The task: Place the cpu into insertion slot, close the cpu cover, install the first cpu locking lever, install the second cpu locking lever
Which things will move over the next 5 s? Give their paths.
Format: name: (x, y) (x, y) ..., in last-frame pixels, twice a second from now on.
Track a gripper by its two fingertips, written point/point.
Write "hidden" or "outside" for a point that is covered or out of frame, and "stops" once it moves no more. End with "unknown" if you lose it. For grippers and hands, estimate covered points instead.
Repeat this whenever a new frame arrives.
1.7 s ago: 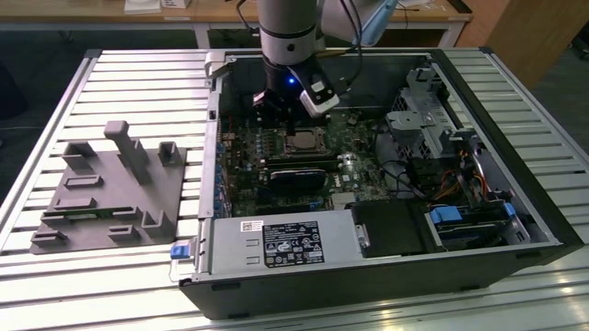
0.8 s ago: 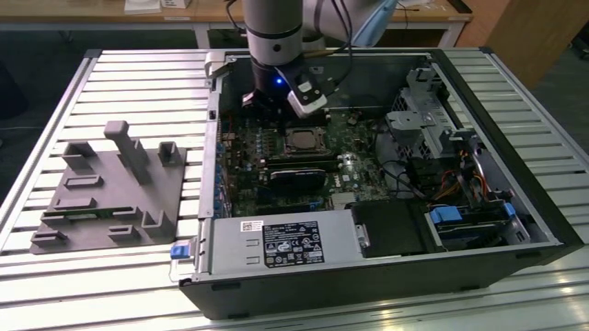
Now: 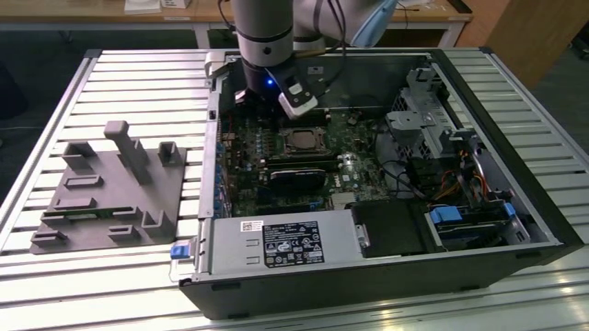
metal cpu locking lever: (275, 118) (275, 118) (275, 118) (275, 118) (280, 116) (286, 116) (295, 120) (300, 121) stops
gripper: (277, 135)/(276, 135) (273, 129)/(273, 129) (272, 123)/(271, 123) (271, 120)/(271, 121) (276, 120)/(276, 120) (286, 120)/(286, 120) (296, 119)/(296, 119) (304, 119)/(303, 119) stops

